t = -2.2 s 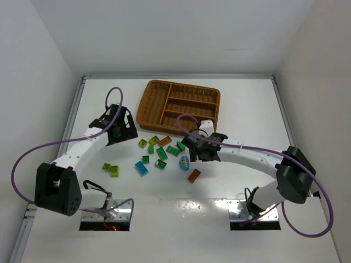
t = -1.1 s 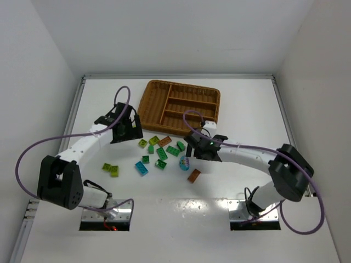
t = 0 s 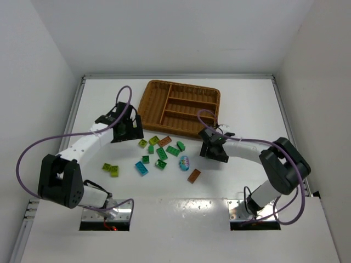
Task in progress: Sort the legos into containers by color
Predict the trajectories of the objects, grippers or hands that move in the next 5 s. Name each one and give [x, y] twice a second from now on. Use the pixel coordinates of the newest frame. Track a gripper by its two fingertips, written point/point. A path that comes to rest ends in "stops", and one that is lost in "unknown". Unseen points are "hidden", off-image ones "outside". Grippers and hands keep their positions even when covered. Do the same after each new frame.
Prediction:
small green brick: hidden hidden [207, 153] [206, 153] hidden hidden [196, 98] hidden [200, 100] [200, 100] hidden
robot's right gripper: [205, 156]/[219, 159] [202, 155]/[218, 160] [197, 148]/[210, 152] [204, 151]/[210, 152] [204, 128]/[209, 129] [191, 92]/[196, 93] [193, 94]/[205, 98] [191, 116]/[205, 118] [180, 151]/[191, 148] [179, 145]/[182, 144] [188, 106]/[192, 106]

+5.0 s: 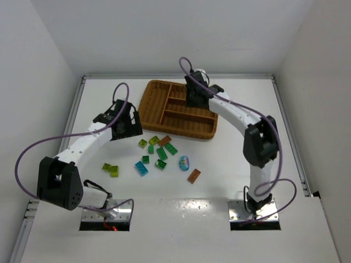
blue rounded printed brick: [184, 163] [184, 163] [184, 163] [185, 163] hidden hidden [184, 114] [186, 117] [182, 124] stops
robot's left gripper: [120, 137]/[139, 133] [120, 138]/[139, 134] [120, 138]/[139, 135] [118, 142]/[137, 138] [117, 144]/[136, 139] [107, 140]/[126, 133] [110, 140]/[129, 134] [112, 140]/[131, 134] [113, 142]/[131, 136] [104, 144]/[122, 136] [88, 147]/[104, 134]
robot's right gripper: [189, 103]/[193, 103] [193, 96]/[204, 98] [187, 127]/[202, 126] [179, 165]/[194, 161] [182, 163]/[189, 162] [179, 131]/[187, 130] [180, 112]/[188, 112] [180, 108]/[194, 110] [182, 120]/[197, 120] [159, 152]/[173, 145] [143, 174]/[155, 164]

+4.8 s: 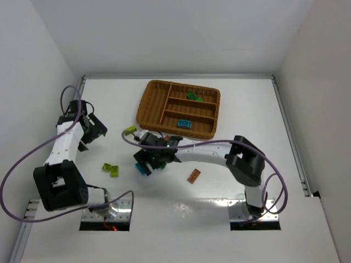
blue rectangular brick: [141, 168] [143, 167] [149, 157] hidden [178, 116] [171, 119] [168, 121] stops
green square brick: [161, 164] [161, 164] [161, 164] [161, 164] [161, 164] [161, 164] [161, 164] [161, 163] hidden hidden [181, 94]
robot's left gripper: [88, 148]/[104, 135] [89, 147]/[104, 134] [87, 147]/[103, 134] [92, 145]/[108, 133] [98, 145]/[115, 135] [99, 145]/[116, 135] [100, 146]/[117, 137] [99, 146]/[117, 137] [100, 145]/[117, 136] [102, 144]/[120, 135] [105, 145]/[122, 136]
robot's right gripper: [146, 170]/[158, 160] [141, 173]/[151, 165] [151, 159]/[156, 156] [182, 125]/[187, 124] [171, 115]/[184, 114] [169, 135]/[183, 132] [157, 168]/[168, 159] [159, 164]/[163, 161] [177, 112]/[183, 111] [186, 89]/[191, 90] [187, 97]/[197, 98]

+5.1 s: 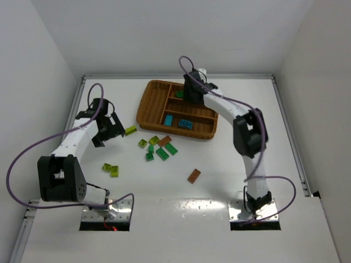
flat green plate: [171, 148] [171, 148] [172, 148] [174, 148] hidden hidden hidden [202, 96] stops
robot's right gripper: [187, 100]/[197, 101] [171, 146]/[182, 141] [170, 151]/[180, 146] [176, 148]/[180, 146] [186, 97]/[191, 97] [192, 89]/[198, 90] [192, 105]/[202, 105] [160, 148]/[174, 141] [160, 158]/[169, 152] [177, 128]/[181, 127] [191, 88]/[196, 89]

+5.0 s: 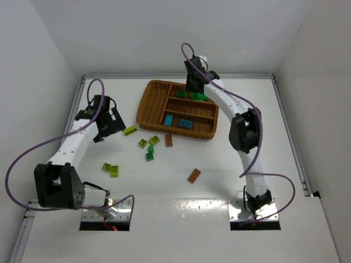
small narrow green brick: [151, 149] [151, 149] [151, 149] hidden hidden hidden hidden hidden [200, 97] stops
robot's left gripper: [104, 139]/[122, 130] [106, 140]/[124, 132] [103, 140]/[121, 131] [100, 141]/[118, 131] [100, 142]/[117, 132] [100, 142]/[117, 132] [100, 142]/[118, 133] [101, 144]/[119, 135] [100, 145]/[118, 136] [97, 145]/[115, 135] [97, 145]/[115, 135]
robot's right gripper: [191, 88]/[196, 89] [187, 89]/[198, 91] [160, 133]/[176, 129] [147, 155]/[159, 150] [147, 150]/[152, 149] [168, 120]/[172, 120] [192, 94]/[195, 95] [187, 89]/[198, 92] [156, 132]/[169, 130] [144, 161]/[156, 156] [154, 155]/[159, 153]

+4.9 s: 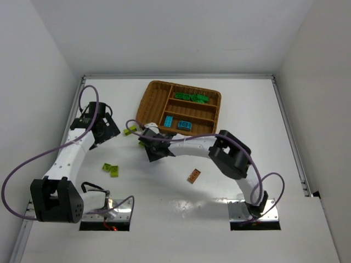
lime green brick: [115, 171] [115, 171] [115, 171] [115, 171] [115, 171] [117, 170] [119, 168] [127, 146] [146, 110] [147, 112] [148, 113]
robot's left gripper: [97, 145]/[115, 135] [97, 145]/[115, 135] [99, 146]/[117, 137] [100, 146]/[118, 138] [107, 159]/[124, 150] [114, 173]/[129, 162] [116, 169]/[126, 163] [125, 146]/[131, 142] [143, 107]/[150, 104] [128, 115]/[143, 110] [114, 139]/[129, 132]
robot's right gripper: [152, 156]/[157, 154] [190, 98]/[196, 99] [194, 89]/[203, 91] [193, 91]/[205, 93] [178, 132]/[191, 131] [182, 130]/[196, 130] [185, 133]/[199, 132] [192, 132]/[206, 132] [200, 128]/[215, 128] stops

